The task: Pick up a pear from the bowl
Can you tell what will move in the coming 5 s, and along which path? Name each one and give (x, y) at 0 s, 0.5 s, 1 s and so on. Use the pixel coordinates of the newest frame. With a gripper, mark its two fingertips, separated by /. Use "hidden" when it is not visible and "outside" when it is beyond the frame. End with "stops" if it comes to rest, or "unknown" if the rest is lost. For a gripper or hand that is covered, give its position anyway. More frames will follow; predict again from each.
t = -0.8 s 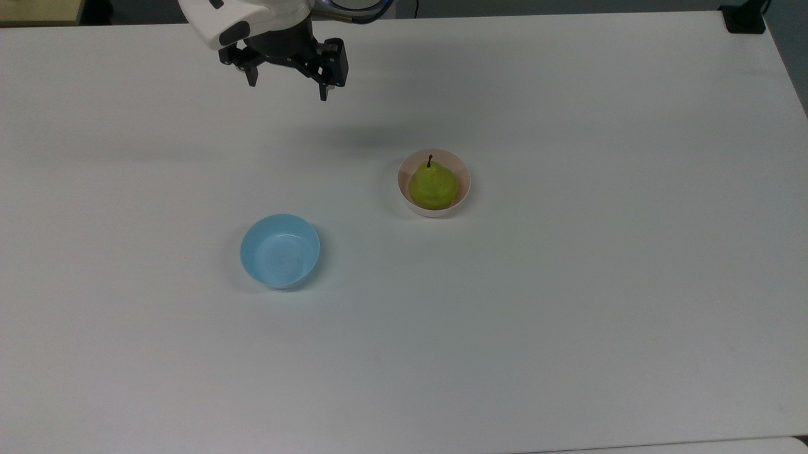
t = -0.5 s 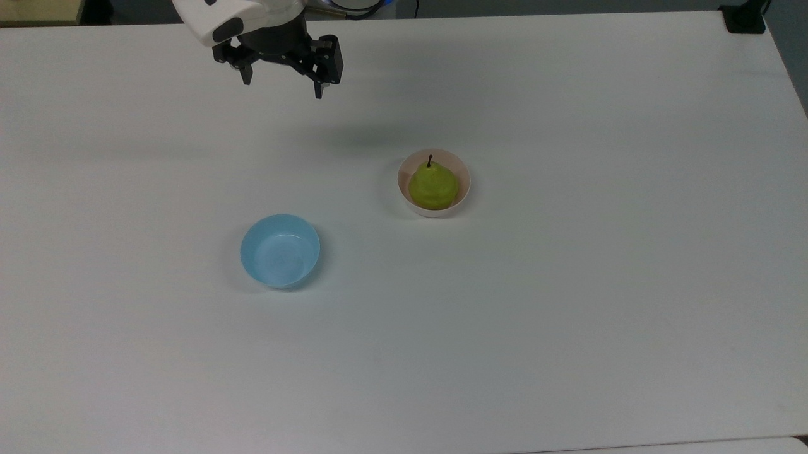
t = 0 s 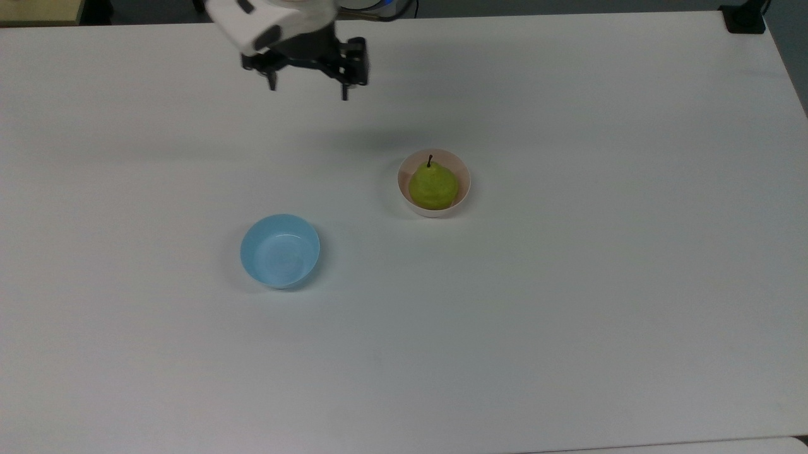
green pear: (434, 185) (434, 185) (434, 185) (434, 186) (434, 187) (420, 168) (372, 153) (315, 154) (319, 172) stops
gripper: (277, 86)/(341, 95) (374, 141)/(434, 139) (406, 170)/(458, 165) (408, 186)/(458, 180) (413, 188)/(454, 183) (410, 176)/(453, 171) (338, 148)/(384, 141) (291, 154)/(336, 148) (295, 172)/(339, 166) (281, 162)/(338, 159) (268, 94)/(333, 100)

